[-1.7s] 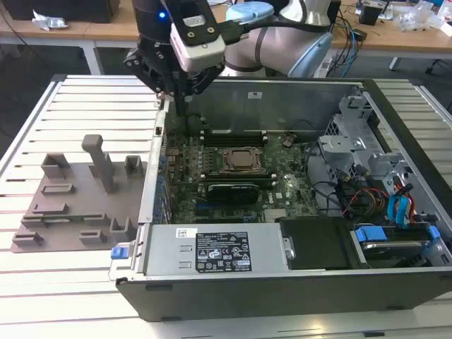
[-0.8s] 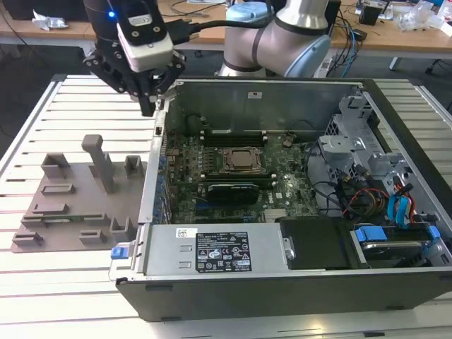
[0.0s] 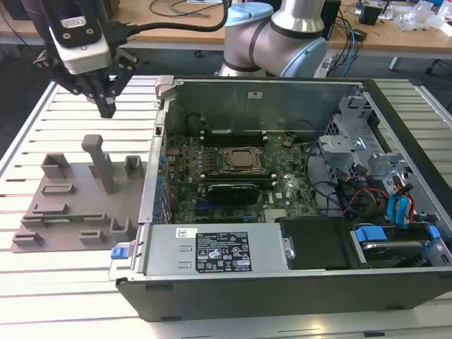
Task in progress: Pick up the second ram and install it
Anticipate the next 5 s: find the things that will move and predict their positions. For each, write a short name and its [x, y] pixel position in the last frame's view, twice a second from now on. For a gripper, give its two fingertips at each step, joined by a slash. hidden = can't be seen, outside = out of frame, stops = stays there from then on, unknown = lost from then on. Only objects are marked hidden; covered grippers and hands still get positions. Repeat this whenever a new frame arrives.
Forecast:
gripper: [118, 114]/[118, 114] [93, 118]/[93, 118] [74, 126]/[73, 126] [56, 137]/[56, 137] [47, 144]/[47, 144] [43, 147]/[43, 147] stops

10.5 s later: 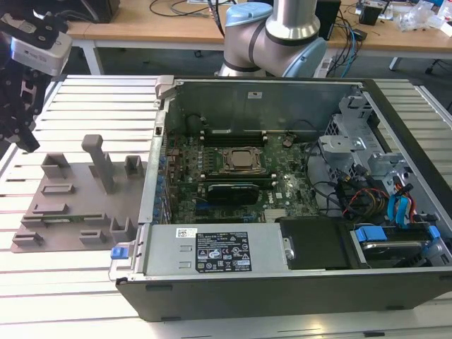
gripper: [35, 147]/[35, 147] [35, 147]/[35, 147] [34, 147]/[34, 148] [34, 148]/[34, 148] [33, 148]/[33, 148] [33, 148]/[33, 148] [33, 148]/[33, 149] [36, 143]/[29, 154] [38, 144]/[30, 158] [42, 149]/[33, 163] [44, 152]/[35, 166]

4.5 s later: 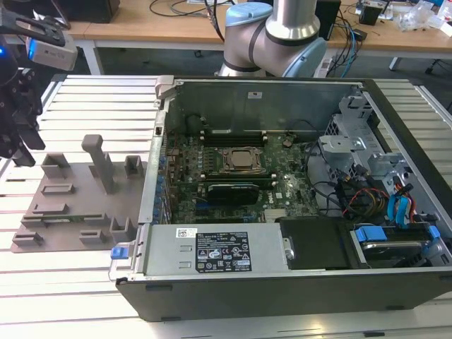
gripper: [42, 149]/[33, 163] [44, 152]/[35, 166] [45, 154]/[37, 168] [47, 158]/[39, 172] [48, 160]/[41, 174] [50, 162]/[42, 176] [52, 166]/[45, 180] [55, 172]/[48, 185] [58, 176]/[51, 189] [60, 179]/[53, 192] [61, 183]/[55, 197]

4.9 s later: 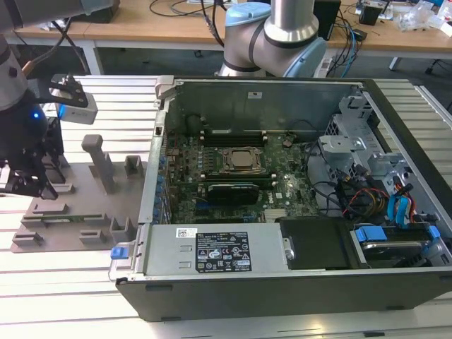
gripper: [61, 182]/[55, 196] [62, 186]/[56, 200] [64, 190]/[58, 204] [65, 193]/[60, 206] [67, 195]/[61, 209] [69, 198]/[63, 211] [70, 201]/[65, 214] [68, 206]/[63, 219] [69, 210]/[64, 223] [71, 212]/[67, 225] [71, 214]/[67, 225]

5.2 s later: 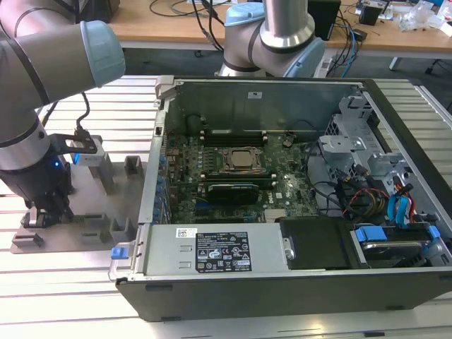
green RAM stick: [64, 220] [64, 220] [64, 220] [64, 220] [62, 217] [59, 214] [58, 211] [55, 207] [52, 203] [50, 199] [47, 196]
gripper: [69, 219]/[68, 220] [69, 219]/[68, 220] [69, 219]/[68, 220] [69, 219]/[68, 220] [67, 216]/[66, 217] [65, 212]/[64, 214] [63, 209]/[62, 211] [61, 207]/[61, 209] [57, 202]/[57, 203] [54, 197]/[54, 199] [52, 194]/[51, 196]

